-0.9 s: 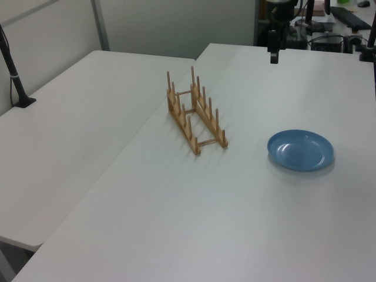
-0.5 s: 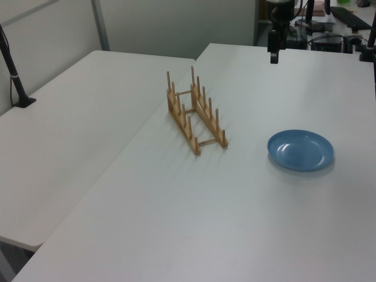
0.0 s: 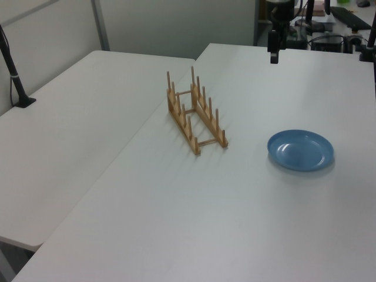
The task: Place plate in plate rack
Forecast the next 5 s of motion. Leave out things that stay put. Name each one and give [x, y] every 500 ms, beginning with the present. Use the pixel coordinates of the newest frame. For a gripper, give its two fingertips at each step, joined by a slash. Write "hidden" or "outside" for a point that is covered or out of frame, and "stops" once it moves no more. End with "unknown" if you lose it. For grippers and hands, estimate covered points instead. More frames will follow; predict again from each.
blue plate: [301, 150] [301, 150] [301, 150] [300, 150] [292, 143] [273, 121] [242, 91] [202, 62] [190, 63] [190, 79] [194, 90]
gripper: [282, 50]/[274, 63] [281, 71]/[284, 84] [283, 108]/[292, 120] [287, 130]/[291, 135] [287, 131]/[287, 132] [267, 97]/[267, 98] [246, 69]/[246, 69] [218, 40]/[217, 41] [211, 41]/[210, 42] [209, 57]/[209, 58] [212, 59]/[207, 67]

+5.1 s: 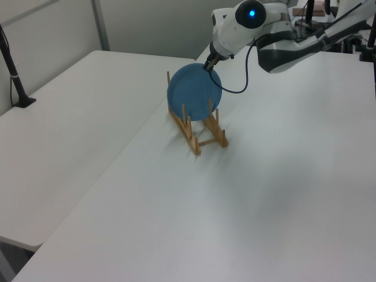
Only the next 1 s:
gripper: [212, 58]/[206, 67] [216, 53]/[201, 72] [222, 63]/[204, 76]

